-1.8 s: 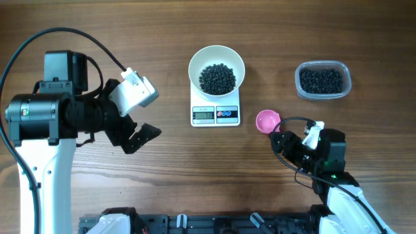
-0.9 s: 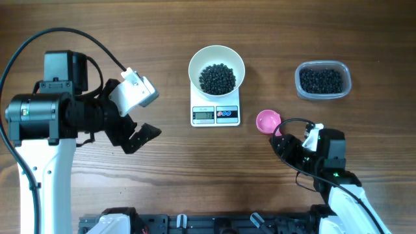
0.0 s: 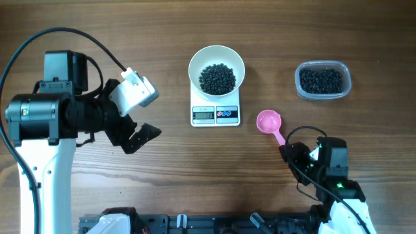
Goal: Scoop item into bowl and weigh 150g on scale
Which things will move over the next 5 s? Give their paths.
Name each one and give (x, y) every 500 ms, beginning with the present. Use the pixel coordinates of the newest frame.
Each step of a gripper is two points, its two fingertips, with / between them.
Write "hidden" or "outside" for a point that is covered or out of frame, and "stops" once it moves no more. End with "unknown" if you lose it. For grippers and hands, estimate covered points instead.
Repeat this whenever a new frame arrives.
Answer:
robot's right gripper: (282, 149)/(289, 160) (284, 149)/(291, 159) (283, 142)/(292, 158) (286, 143)/(297, 158) (313, 131)/(325, 144) (296, 136)/(304, 144) (294, 138)/(301, 144) (294, 137)/(300, 142) (294, 137)/(299, 142) (295, 134)/(300, 140) (289, 134)/(293, 138)

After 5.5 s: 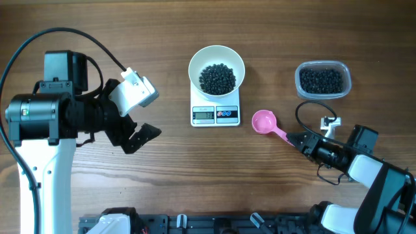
pink measuring scoop: (272, 127) (271, 128) (271, 128) (272, 127) (270, 125) (279, 113) (298, 102) (318, 92) (335, 83) (340, 82) (333, 82)
robot's right gripper: (288, 135)/(291, 139) (286, 137)/(290, 142) (285, 141)/(288, 145) (287, 140)/(289, 142) (285, 138)/(285, 138) (294, 125)/(294, 125) (323, 117)/(323, 117) (372, 93)/(372, 93) (339, 87)/(340, 87) (347, 81)/(348, 81) (334, 80)/(335, 80)

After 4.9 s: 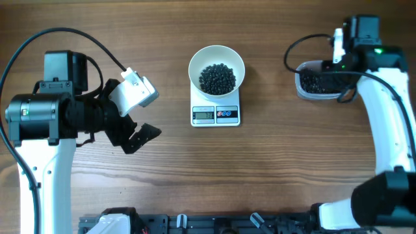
pink measuring scoop: (335, 82) (327, 82) (325, 83) (326, 83) (325, 83) (322, 85) (324, 83) (325, 81) (321, 76) (292, 61) (263, 53)
robot's right gripper: (335, 79)/(336, 79) (327, 83)/(327, 83) (315, 86)/(316, 86) (326, 85)/(327, 85) (328, 88)/(328, 88) (321, 97)/(322, 98) (330, 94)/(330, 95) (333, 95)/(333, 95) (332, 87)/(332, 87) (321, 73)/(321, 73) (272, 71)/(272, 71)

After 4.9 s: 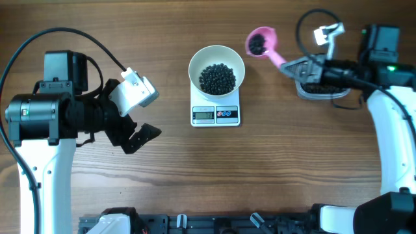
pink measuring scoop: (269, 49) (244, 65) (236, 68) (235, 60) (234, 59) (232, 57) (232, 54) (245, 56) (278, 65) (312, 73) (313, 78)
robot's right gripper: (280, 68)/(280, 69) (253, 83)/(253, 83) (245, 80)/(245, 80) (244, 78)/(245, 77) (246, 77)/(246, 77) (246, 76)/(246, 76) (247, 71)/(248, 70) (245, 73)/(245, 72) (288, 84)/(289, 83) (317, 90)/(318, 90) (326, 95)/(326, 95)

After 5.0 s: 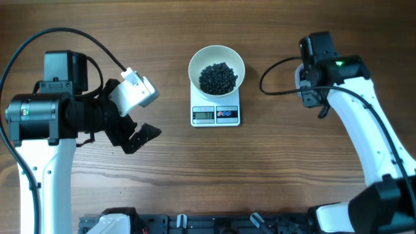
pink measuring scoop: (313, 78) (312, 80) (311, 80) (312, 81) (315, 82) (322, 83) (325, 87) (326, 88) (328, 87) (330, 86) (331, 83)
robot's right gripper: (326, 95)/(326, 95) (333, 88)/(333, 88) (329, 89)/(330, 89) (315, 95)/(316, 94) (315, 96)/(316, 96) (319, 99)/(320, 99) (326, 102)/(327, 102) (325, 102)/(325, 102) (327, 101)/(327, 101) (332, 100)/(332, 100) (335, 99)/(336, 99)

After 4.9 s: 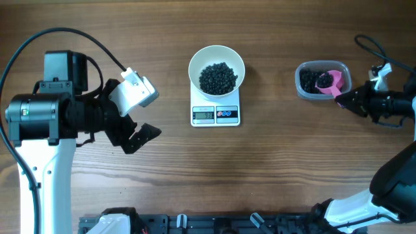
pink measuring scoop: (332, 85) (328, 73) (305, 61) (259, 58) (232, 63) (228, 61) (228, 61) (226, 62) (227, 59) (229, 57) (229, 56)
robot's right gripper: (336, 99)/(337, 99) (334, 90)/(334, 90) (314, 80)/(314, 81) (266, 76)/(267, 77) (244, 80)/(244, 80) (239, 80)/(239, 80) (239, 80)/(240, 80) (238, 81)/(239, 81) (240, 78)/(240, 78) (243, 75)/(243, 75) (243, 75)/(243, 74)

